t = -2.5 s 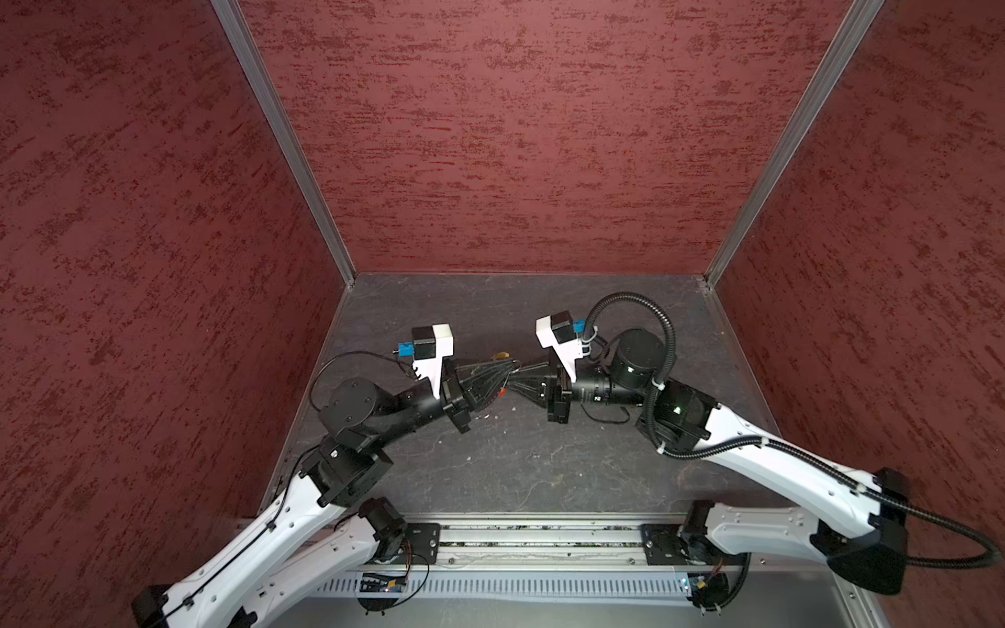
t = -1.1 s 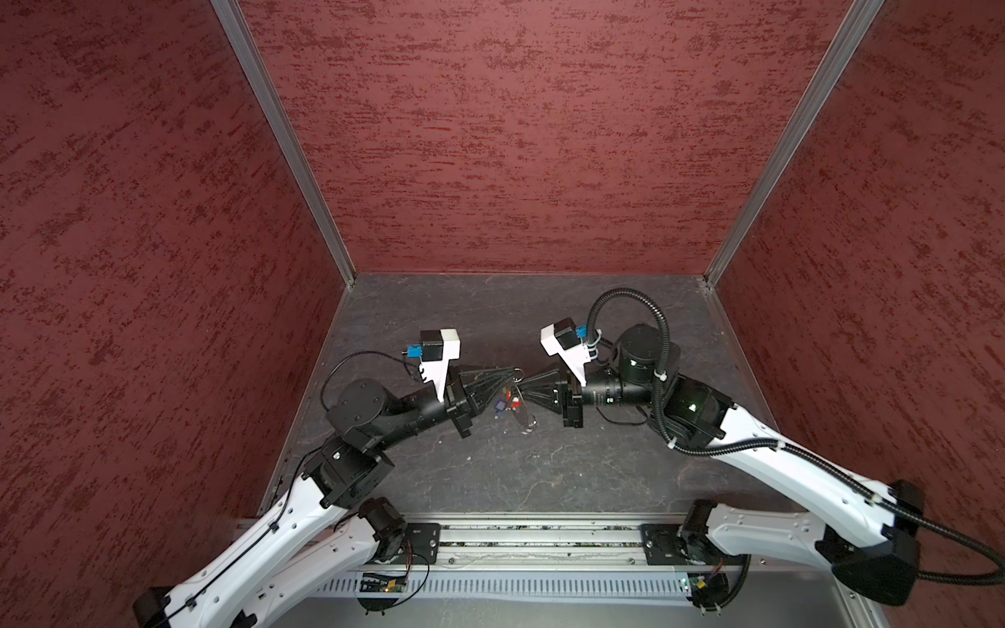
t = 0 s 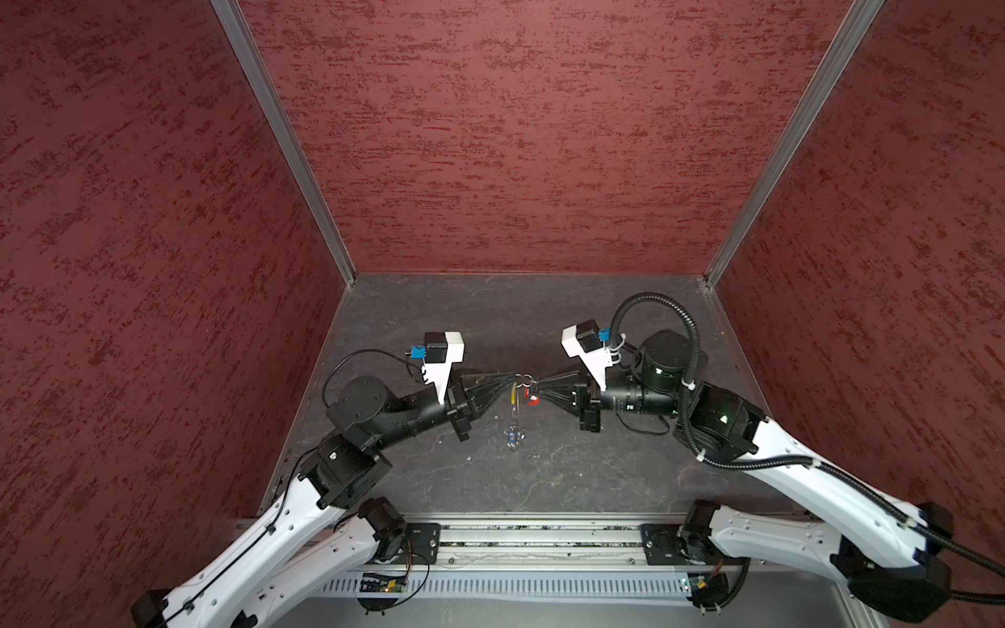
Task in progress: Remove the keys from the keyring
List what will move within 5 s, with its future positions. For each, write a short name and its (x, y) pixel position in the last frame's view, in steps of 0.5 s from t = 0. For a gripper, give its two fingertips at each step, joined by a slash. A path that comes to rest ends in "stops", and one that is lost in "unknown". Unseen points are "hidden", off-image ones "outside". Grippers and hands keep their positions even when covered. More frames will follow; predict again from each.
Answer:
large metal keyring with yellow sleeve: (515, 408) (518, 410) (521, 409) (523, 411) (523, 410) (526, 409) (532, 419) stops
key with red tag: (532, 397) (528, 397) (529, 397) (523, 404) (528, 406) (533, 406) (542, 414) (546, 423) (545, 425) (541, 422) (538, 417)
key with blue tag: (512, 436) (514, 438) (524, 435) (517, 442) (517, 438) (522, 436) (531, 443) (535, 448) (532, 449) (531, 445) (531, 440)
robot's left gripper: (515, 376)/(515, 376) (517, 377)/(517, 377) (521, 382)/(522, 383) (523, 385)/(523, 385) (522, 383)/(522, 383) (517, 376)/(522, 387) (516, 373)/(524, 392) (529, 403)/(532, 412) (534, 410)/(536, 415) (534, 411)/(534, 412) (535, 401)/(535, 401)
robot's right gripper: (530, 389)/(531, 388) (529, 395)/(530, 390) (547, 392)/(550, 368) (525, 397)/(524, 378) (524, 395)/(524, 390) (525, 394)/(525, 394) (537, 403)/(537, 403) (538, 414)/(538, 414) (537, 412)/(537, 412) (536, 414)/(536, 414) (540, 411)/(539, 394)

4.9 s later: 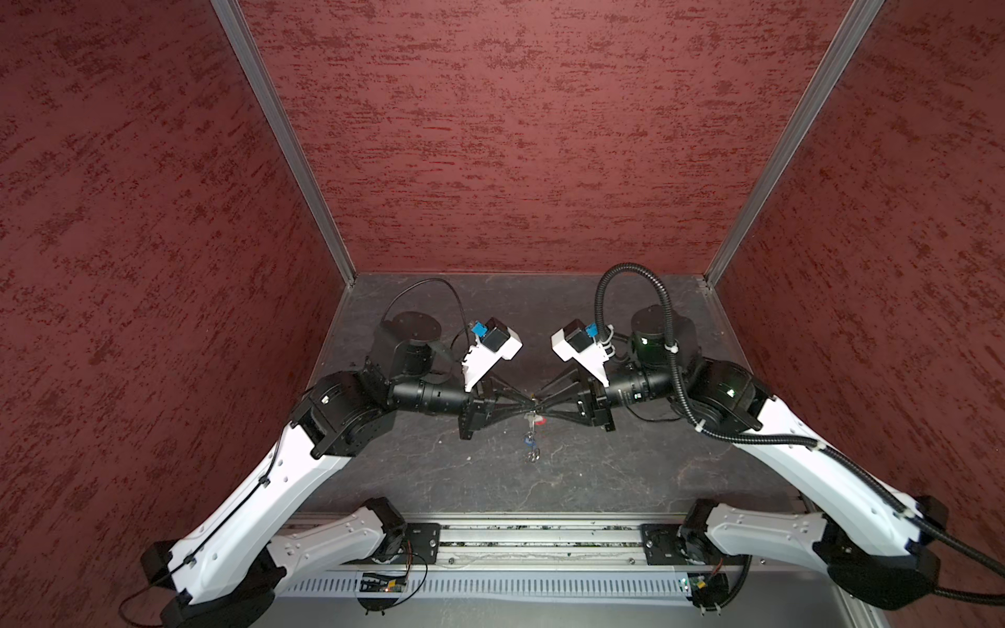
large metal keyring with yellow sleeve: (532, 427) (540, 414) (539, 416) (537, 415) (535, 412) (527, 408) (510, 404) (495, 401) (493, 402) (488, 399) (483, 396)
key with red tag: (539, 419) (537, 408) (539, 408) (539, 406) (539, 409) (536, 412) (526, 408) (516, 405) (514, 404) stops
key with blue tag: (531, 441) (534, 436) (534, 441) (533, 441) (530, 440) (516, 437) (490, 436) (466, 437) (457, 442) (458, 437) (459, 432)
robot's left gripper: (533, 405)/(533, 405) (538, 393)/(538, 393) (539, 393)/(539, 393) (537, 390)/(537, 390) (537, 390)/(537, 390) (534, 386)/(534, 387) (527, 379)/(527, 380) (518, 373)/(518, 373) (510, 371)/(510, 371) (501, 366)/(501, 367) (498, 364)/(498, 365)
robot's right gripper: (536, 410)/(536, 399) (551, 413)/(552, 389) (541, 409)/(541, 389) (538, 409)/(538, 397) (534, 407)/(534, 403) (533, 405)/(533, 405) (521, 397)/(521, 397) (507, 395)/(507, 395) (506, 392)/(506, 392) (499, 392)/(499, 392) (495, 391)/(495, 390)

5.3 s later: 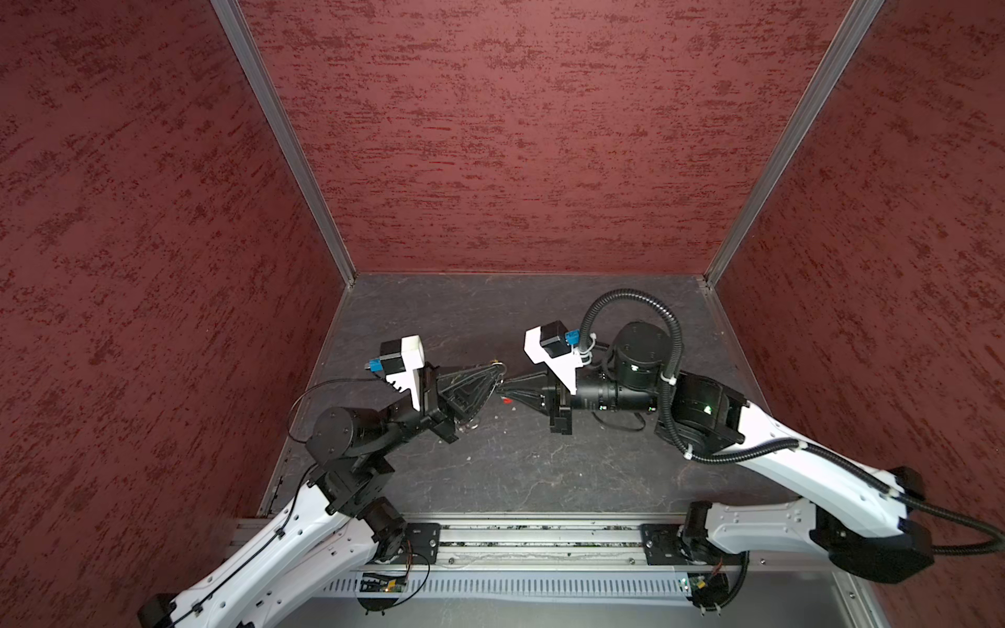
large metal keyring with yellow sleeve: (480, 394) (484, 396) (488, 398) (495, 403) (499, 402) (499, 402) (481, 398) (495, 406) (512, 412) (503, 409) (504, 407)
key with red tag: (506, 399) (509, 402) (513, 404) (513, 406) (520, 409) (520, 408) (505, 403) (517, 413) (524, 414) (507, 404) (508, 401)
key with blue tag: (460, 429) (466, 429) (472, 430) (485, 434) (490, 424) (492, 425) (464, 426) (503, 428) (517, 432) (501, 431) (498, 428)
robot's right gripper: (495, 390)/(495, 390) (498, 385)/(498, 385) (498, 395)/(498, 394) (501, 398)/(501, 398) (509, 403)/(509, 402) (511, 403)/(511, 403) (494, 395)/(494, 395) (509, 408)/(509, 407) (520, 406)/(520, 406) (522, 413)/(525, 399) (517, 393)/(519, 370)

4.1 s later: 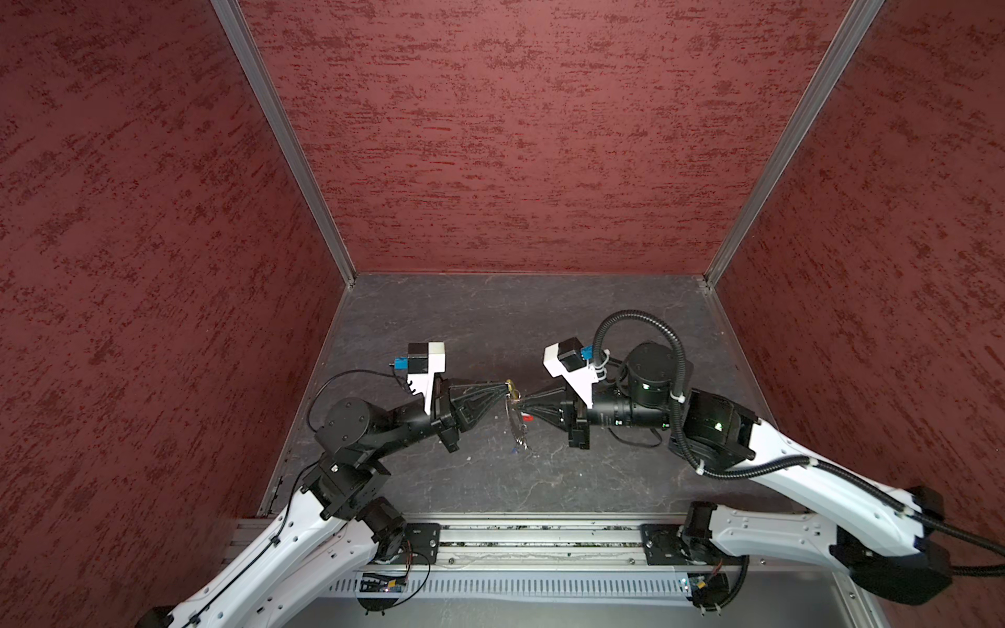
key with red tag: (525, 414) (502, 402) (509, 401) (507, 400) (506, 401) (506, 402) (509, 399) (520, 401) (534, 404) stops
key with blue tag: (518, 433) (496, 430) (499, 428) (502, 430) (500, 429) (498, 429) (502, 427) (507, 429) (518, 435) (522, 433) (529, 438)
robot's left gripper: (506, 385)/(506, 385) (501, 381)/(501, 381) (504, 377)/(504, 378) (503, 377)/(503, 377) (503, 377)/(504, 377) (503, 376)/(503, 377) (505, 374)/(505, 375) (498, 366)/(503, 382) (516, 369)/(523, 383) (523, 383)/(528, 393) (531, 384)/(535, 390)
robot's right gripper: (517, 407)/(517, 407) (529, 412)/(533, 393) (513, 391)/(514, 371) (511, 384)/(509, 372) (506, 385)/(505, 376) (506, 381)/(505, 379) (506, 378)/(506, 378) (522, 378)/(522, 378) (537, 383)/(537, 383) (539, 392)/(539, 392) (540, 392)/(540, 392)

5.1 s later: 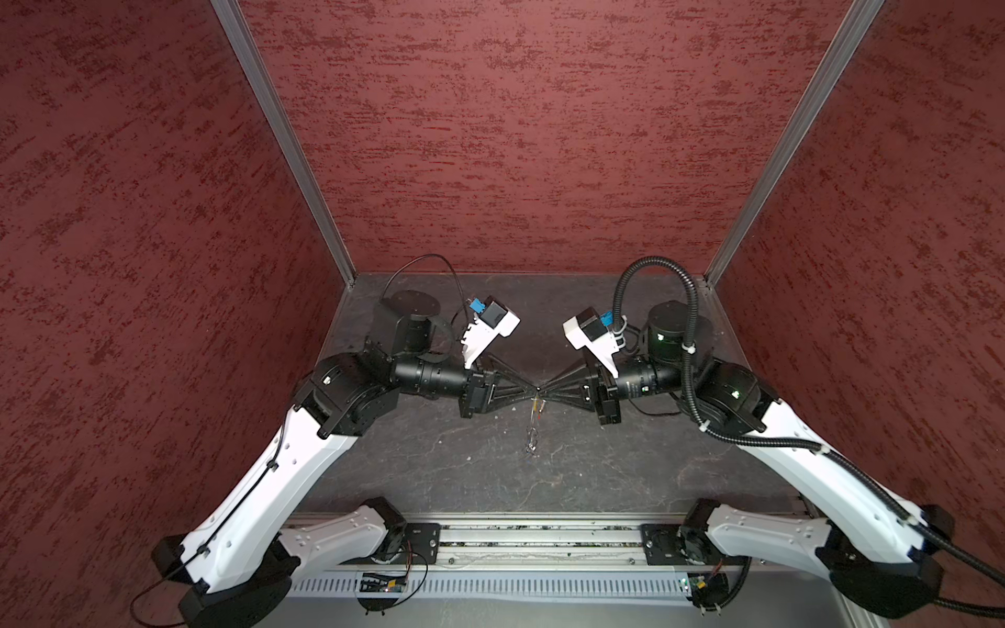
robot's left gripper: (532, 386)/(535, 392) (536, 395)/(537, 396) (537, 395)/(538, 395) (539, 396)/(539, 396) (540, 390)/(540, 390) (541, 391)/(542, 391) (542, 389)/(542, 389) (542, 387)/(542, 387) (540, 389)/(540, 389) (526, 379)/(526, 379) (506, 379)/(506, 379)
robot's right gripper: (540, 392)/(540, 392) (541, 392)/(541, 392) (542, 392)/(542, 392) (553, 390)/(553, 371) (548, 416)/(548, 393) (549, 416)/(547, 390) (546, 412)/(544, 400) (542, 409)/(542, 407) (532, 411)/(532, 410) (527, 405)/(527, 404) (559, 373)/(559, 372)

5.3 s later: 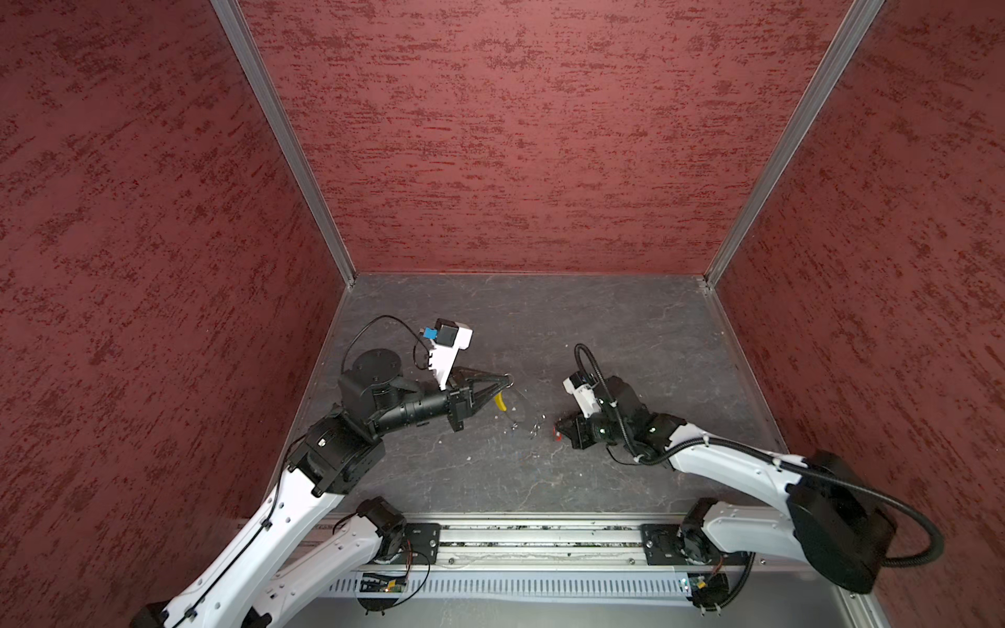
large metal keyring with yellow sleeve: (520, 405) (521, 405) (525, 400) (527, 388) (529, 384) (533, 386) (535, 381) (529, 349) (525, 330) stops
key with blue tag: (515, 430) (507, 441) (520, 424) (523, 418) (526, 422) (520, 439) (521, 447) (524, 411) (526, 385) (530, 384) (533, 376)
robot's left gripper: (507, 380)/(507, 380) (510, 379)/(510, 379) (514, 376)/(514, 376) (518, 358)/(518, 358) (518, 355)/(523, 358) (508, 363)/(522, 380) (524, 376)/(524, 377) (511, 330)/(512, 331) (512, 315)/(513, 315) stops
robot's right gripper: (556, 425)/(557, 425) (563, 426)/(568, 426) (557, 378)/(571, 373) (538, 379)/(545, 360) (533, 376)/(533, 376) (547, 368)/(547, 368) (547, 368)/(547, 368) (569, 350)/(574, 337) (542, 368)/(550, 359) (536, 367)/(541, 362) (536, 365)/(536, 365)

